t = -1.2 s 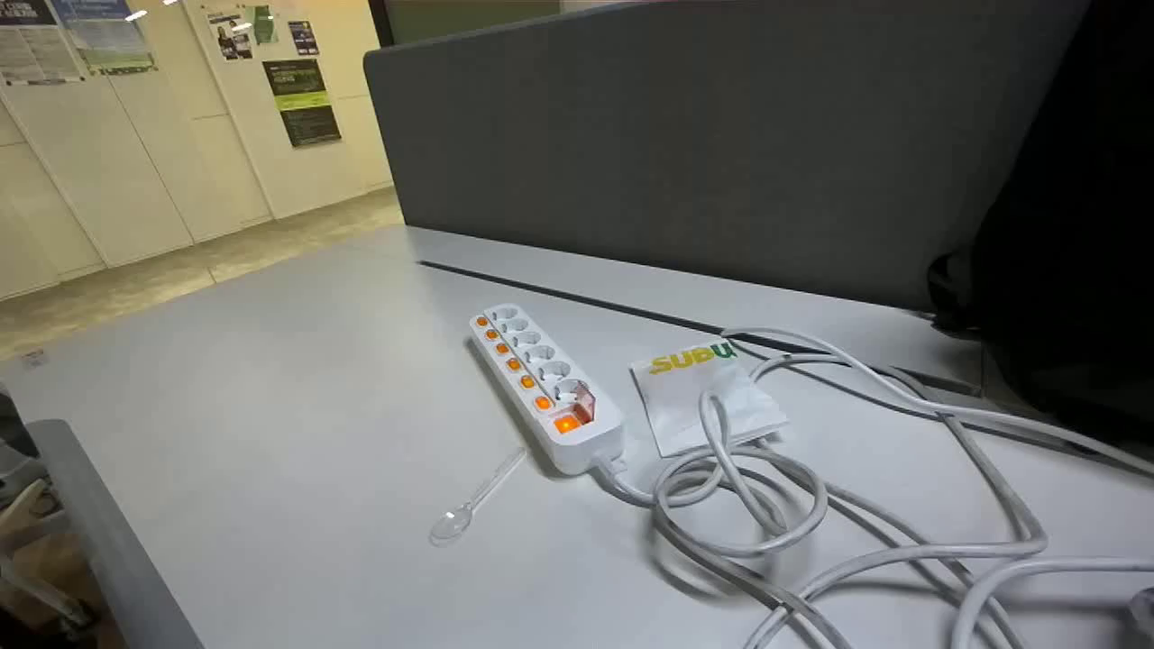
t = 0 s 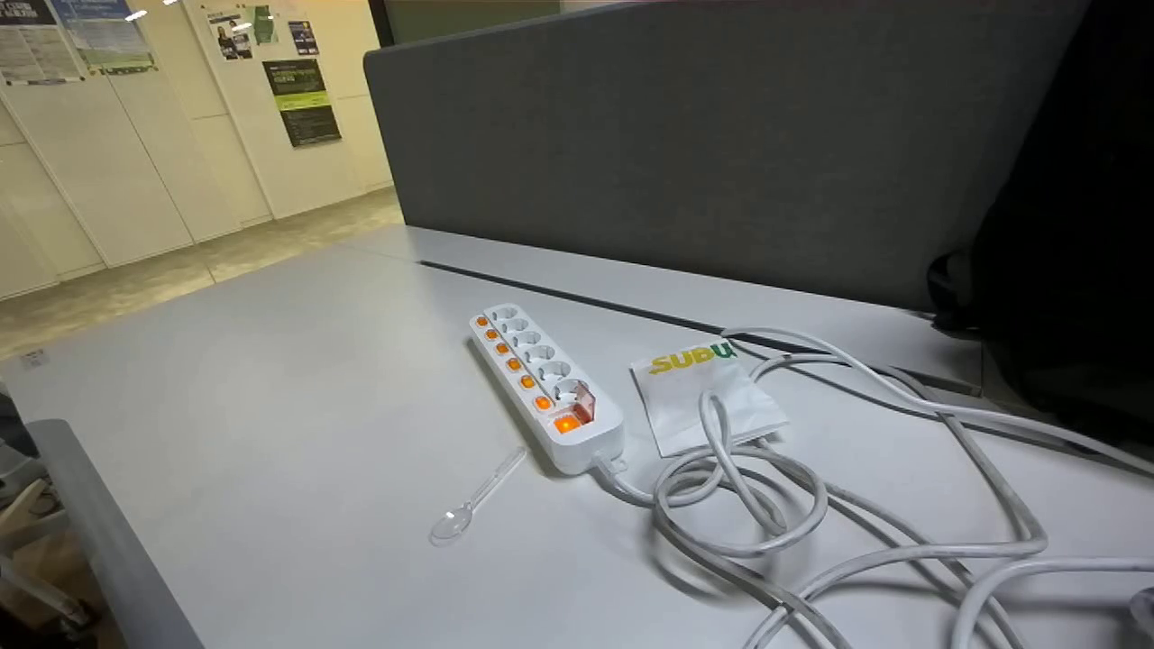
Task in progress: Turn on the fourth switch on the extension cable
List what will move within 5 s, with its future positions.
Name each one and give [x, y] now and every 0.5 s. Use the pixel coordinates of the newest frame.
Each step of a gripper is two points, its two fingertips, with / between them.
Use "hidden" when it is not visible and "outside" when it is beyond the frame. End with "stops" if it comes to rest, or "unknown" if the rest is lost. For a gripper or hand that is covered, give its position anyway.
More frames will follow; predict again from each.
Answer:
gripper: outside [420, 56]/[349, 34] [508, 176]/[441, 150] [522, 192]/[456, 167] [513, 214]/[460, 190] [507, 269]/[471, 247] [512, 302]/[500, 292] [519, 309]/[519, 309] [507, 322]/[506, 322] [501, 330]/[501, 330] [508, 343]/[508, 343]

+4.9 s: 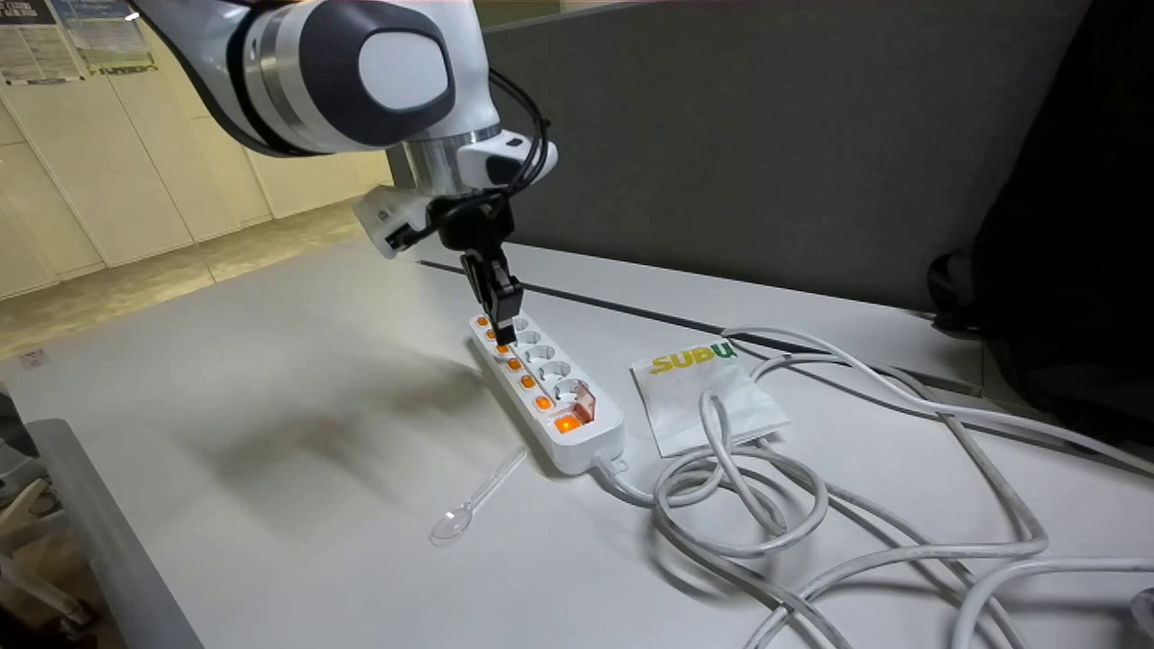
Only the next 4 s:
gripper: [508, 341]/[508, 341] [506, 356]/[505, 356] [510, 362]/[510, 362] [512, 361]/[512, 360] [505, 359]/[504, 359] [505, 359]/[504, 359] [507, 359]/[507, 359] [515, 362]/[515, 362] [518, 362]/[518, 361]

